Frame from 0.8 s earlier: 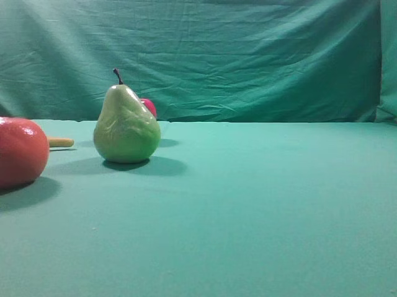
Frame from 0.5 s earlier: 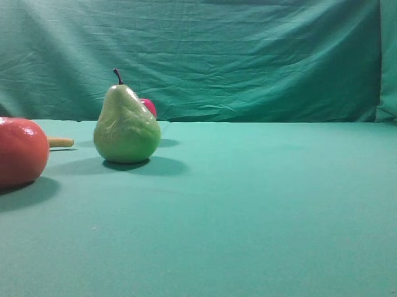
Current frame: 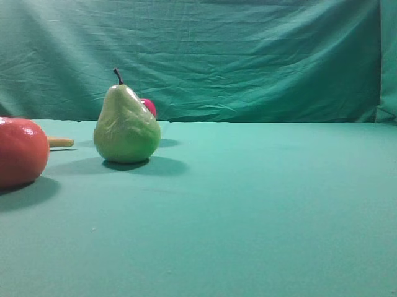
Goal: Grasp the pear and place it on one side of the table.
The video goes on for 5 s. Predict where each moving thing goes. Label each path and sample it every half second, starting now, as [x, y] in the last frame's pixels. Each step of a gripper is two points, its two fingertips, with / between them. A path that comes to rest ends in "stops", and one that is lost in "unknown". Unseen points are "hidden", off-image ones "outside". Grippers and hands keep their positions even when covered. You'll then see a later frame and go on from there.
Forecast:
green pear: [127, 124] [127, 124] [127, 124] [127, 124] [127, 124] [129, 124] [145, 123] [221, 124] [308, 125] [379, 126] [380, 127]
black robot gripper: outside outside outside outside [181, 8]/[240, 16] [96, 61]/[168, 59] [114, 126]/[166, 115] [190, 139]/[238, 126] [277, 141]/[324, 128] [344, 144]/[394, 130] outside

